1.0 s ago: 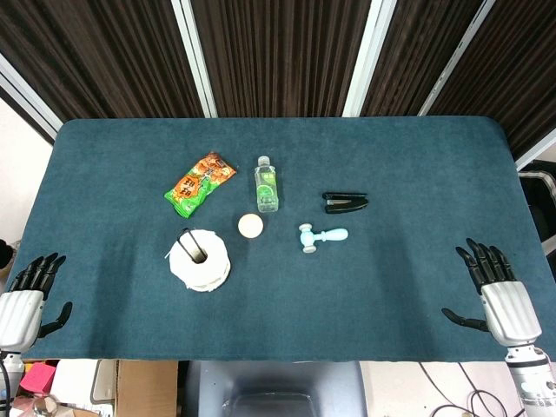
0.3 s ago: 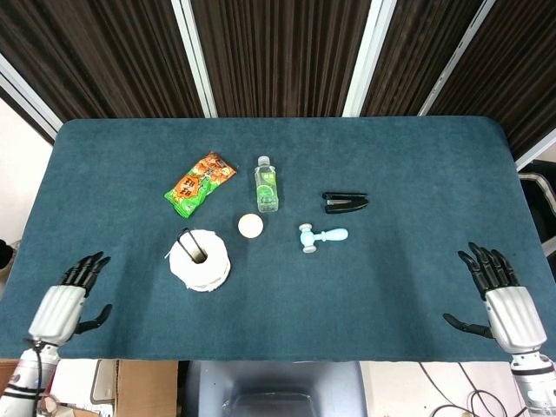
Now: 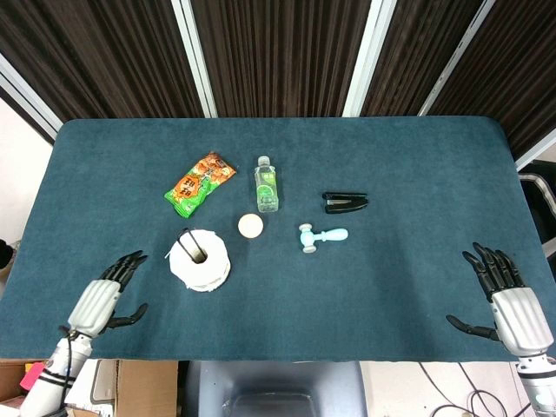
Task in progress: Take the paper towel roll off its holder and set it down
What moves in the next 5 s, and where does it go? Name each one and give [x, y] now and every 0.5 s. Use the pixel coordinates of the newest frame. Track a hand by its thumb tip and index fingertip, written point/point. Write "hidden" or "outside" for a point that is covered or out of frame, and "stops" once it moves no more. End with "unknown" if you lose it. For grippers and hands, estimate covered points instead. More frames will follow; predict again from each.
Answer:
white paper towel roll: [200, 260] [202, 260] [217, 256] [222, 256] [213, 256] [179, 228] [127, 195] [86, 202] [104, 238] [114, 255] [109, 267]
black wire roll holder: [202, 259] [204, 259] [217, 255] [223, 255] [217, 255] [203, 252] stops
left robot hand: [146, 305]/[147, 256] [189, 297]/[188, 250] [210, 288]/[203, 242] [216, 278]/[209, 247] [207, 271]/[203, 250] [172, 249]/[169, 227] [121, 225]/[115, 198] [83, 224]/[75, 202] [103, 252]/[94, 230] [107, 265]/[94, 231] [86, 270]/[70, 226]
right robot hand: [447, 316]/[463, 252] [453, 318]/[473, 254] [454, 316]/[477, 251] [457, 312]/[482, 248] [456, 311]/[482, 247] [453, 312]/[479, 248] [453, 313]/[477, 248] [450, 312]/[473, 248] [448, 312]/[469, 247] stops

